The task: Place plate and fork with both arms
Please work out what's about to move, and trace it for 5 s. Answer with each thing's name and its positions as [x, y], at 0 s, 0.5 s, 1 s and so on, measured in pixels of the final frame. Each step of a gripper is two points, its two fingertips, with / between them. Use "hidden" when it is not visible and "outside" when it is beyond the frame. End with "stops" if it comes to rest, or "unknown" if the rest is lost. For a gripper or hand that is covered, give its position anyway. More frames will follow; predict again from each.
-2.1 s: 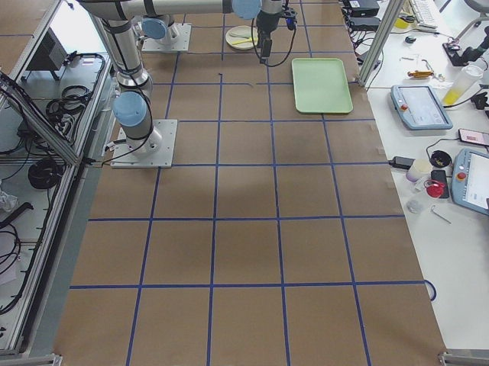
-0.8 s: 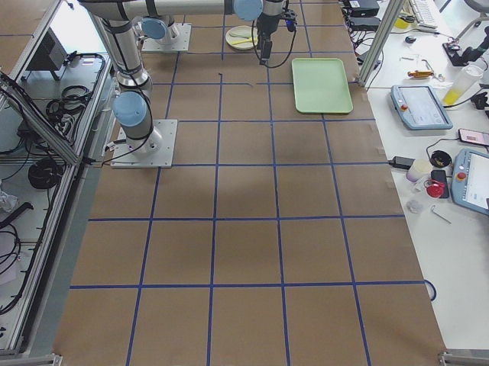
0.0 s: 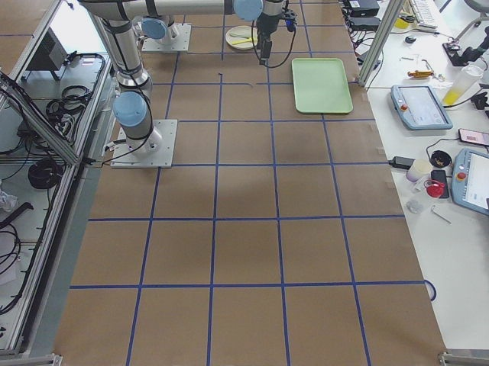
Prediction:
robot's left gripper: outside outside/[263, 1] outside/[263, 0] outside/[264, 0] outside/[264, 1] outside outside outside/[252, 7] [248, 12]/[248, 18] [244, 20]/[243, 26] [242, 25]/[242, 29]

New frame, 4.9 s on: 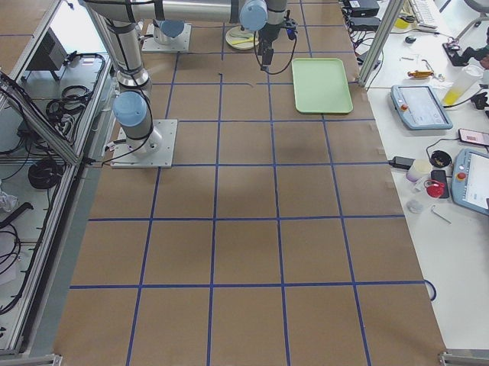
round white plate: [242, 37] [247, 35] [253, 33] [271, 35] [289, 37] [306, 47] [321, 62] [324, 70] [323, 75] [321, 80] [320, 82]
yellow fork: [243, 41] [248, 38] [254, 36] [271, 39] [289, 42] [306, 52] [321, 66] [325, 74] [323, 79] [321, 84] [320, 85]
pale green spoon: [241, 34] [245, 32] [250, 30] [268, 33] [286, 36] [302, 46] [316, 61] [320, 69] [317, 73] [315, 78] [315, 79]
robot's left gripper: [242, 24]/[242, 29] [244, 28]/[244, 28] [251, 18]/[251, 19] [262, 15]/[262, 16] [281, 22]/[281, 23] [301, 35]/[301, 36] [315, 52]/[315, 53] [314, 64]/[314, 64] [311, 69]/[312, 69] [312, 60]/[316, 63] [300, 30]/[307, 36]
robot's right gripper: [260, 56]/[263, 70] [260, 56]/[263, 70] [261, 56]/[263, 70] [261, 56]/[264, 70] [261, 57]/[263, 71] [261, 56]/[263, 71] [260, 56]/[263, 70] [259, 56]/[262, 70] [258, 57]/[261, 71] [261, 56]/[264, 70] [278, 61]/[283, 75]

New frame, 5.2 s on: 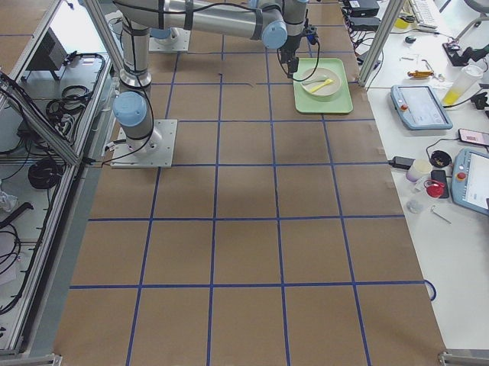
yellow fork: [320, 85] [320, 85] [320, 85] [320, 85] [320, 85] [320, 85] [320, 83] [320, 81] [321, 83] [323, 92] [323, 97]
robot's left gripper: [292, 19]/[296, 27] [281, 7]/[285, 16] [279, 9]/[282, 18] [279, 10]/[282, 19] [279, 8]/[282, 18] [277, 10]/[280, 20] stops
robot's right gripper: [285, 64]/[291, 77] [295, 63]/[304, 76] [303, 70]/[312, 83] [308, 76]/[317, 87] [317, 80]/[323, 87] [316, 82]/[322, 89] [316, 84]/[321, 90] [317, 84]/[319, 87] [317, 79]/[319, 81] [320, 91]/[321, 93] [319, 97]/[320, 100]

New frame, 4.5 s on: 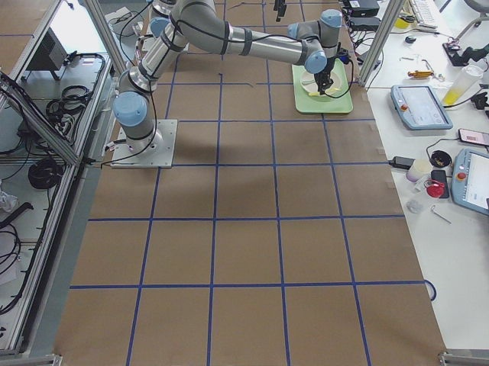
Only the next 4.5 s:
yellow fork: [323, 93] [323, 97] [324, 101] stops
robot's left gripper: [275, 10]/[277, 20] [275, 10]/[278, 20] [275, 10]/[278, 20] [276, 9]/[278, 19] [274, 5]/[277, 15] outside/[274, 8] outside stops
robot's right gripper: [320, 92]/[322, 94] [319, 98]/[320, 100] [320, 100]/[320, 103] [320, 97]/[321, 106] [311, 85]/[315, 98] [296, 70]/[300, 83] [277, 54]/[278, 68] [268, 48]/[269, 62] stops

